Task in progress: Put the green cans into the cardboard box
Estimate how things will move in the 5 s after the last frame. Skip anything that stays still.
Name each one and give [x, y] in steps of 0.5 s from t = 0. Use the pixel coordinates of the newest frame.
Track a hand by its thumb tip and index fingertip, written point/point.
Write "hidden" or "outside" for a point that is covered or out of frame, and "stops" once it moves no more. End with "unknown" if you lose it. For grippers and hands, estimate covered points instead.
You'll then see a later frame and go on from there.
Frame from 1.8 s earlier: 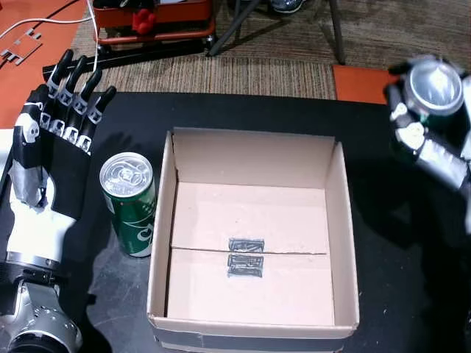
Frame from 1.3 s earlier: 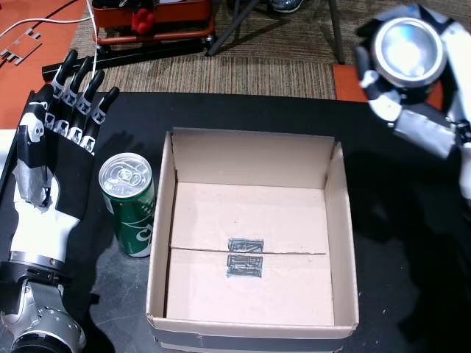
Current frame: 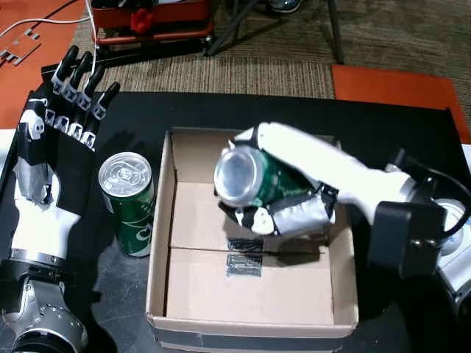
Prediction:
green soda can: [264, 179] [265, 195] [249, 215] [235, 209] [230, 188] stops
left robot hand: [47, 83]/[75, 47] [48, 83]/[77, 45] [48, 82]/[78, 45] [48, 81]/[78, 45] [48, 81]/[77, 45] [48, 80]/[77, 44] [48, 79]/[77, 43] [48, 78]/[77, 42] [46, 77]/[75, 41] [43, 75]/[71, 40] [44, 73]/[72, 40]
right robot hand: [220, 204]/[220, 154] [225, 223]/[225, 172] [218, 239]/[209, 162] [214, 247]/[196, 150] [223, 240]/[205, 139] [265, 194]/[258, 91] [307, 148]/[311, 43] [352, 112]/[366, 9] [400, 128]/[413, 41] [430, 156]/[438, 84] [438, 162]/[443, 96]

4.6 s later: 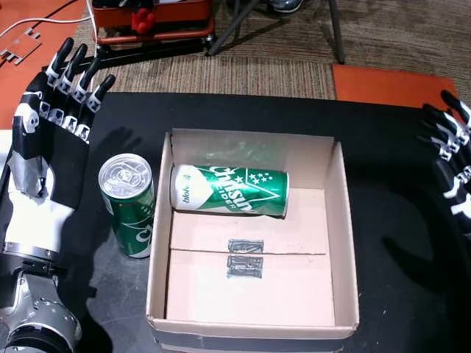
left robot hand: [42, 74]/[70, 40] [44, 73]/[73, 40] [51, 79]/[82, 43] [81, 99]/[95, 56] [110, 119]/[109, 69] [130, 134]/[129, 81] [142, 144]/[139, 86] [142, 146]/[139, 88] [154, 173]/[147, 112] [157, 187]/[148, 129] [155, 186]/[145, 131]
right robot hand: [436, 162]/[443, 93] [439, 162]/[443, 97] [453, 156]/[464, 107] [453, 156]/[464, 107] [453, 156]/[465, 107] [455, 155]/[457, 112] [456, 154]/[456, 109] [455, 154]/[467, 101] [457, 154]/[455, 111] [462, 156]/[456, 115] [465, 157]/[459, 115]

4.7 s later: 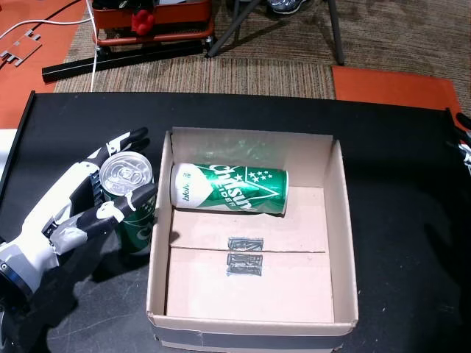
green soda can: [130, 205] [130, 205] [132, 205] [135, 204] [134, 205] [130, 206] [122, 209] [113, 212] [102, 210] [95, 209] [118, 159]
left robot hand: [155, 187]/[146, 130] [155, 185]/[144, 131] [160, 188]/[147, 138] [167, 194]/[152, 146] [165, 191]/[150, 146] [155, 185]/[145, 147] [139, 176]/[138, 154] [123, 166]/[132, 162] [113, 161]/[119, 157] [111, 158]/[116, 154] [150, 130]/[154, 117]
right robot hand: [464, 156]/[458, 115] [465, 157]/[460, 114] [467, 158]/[463, 115] [469, 159]/[467, 116] [470, 160]/[469, 116] outside outside outside outside outside outside

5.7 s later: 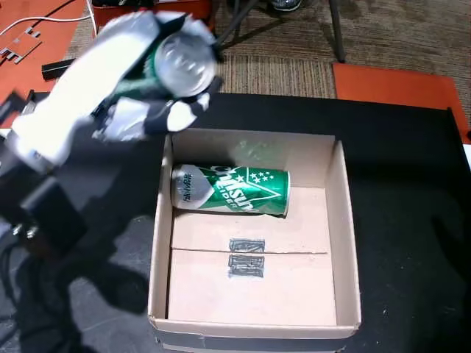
green soda can: [230, 190] [230, 190] [230, 190] [230, 190] [234, 189] [238, 188] [236, 226] [233, 232] [243, 212] [251, 193] [241, 193]
green soda can: [159, 72] [249, 66] [270, 146] [279, 147] [273, 205] [263, 278] [233, 304] [232, 304] [237, 304] [240, 303] [232, 304]
left robot hand: [219, 81]/[219, 53] [283, 135]/[318, 85] [283, 211]/[335, 182] [282, 211]/[333, 188] [288, 232]/[349, 174] [296, 259]/[369, 156] [284, 263]/[356, 150] [267, 189]/[284, 82] [241, 96]/[184, 0] outside [0, 55]/[6, 9]

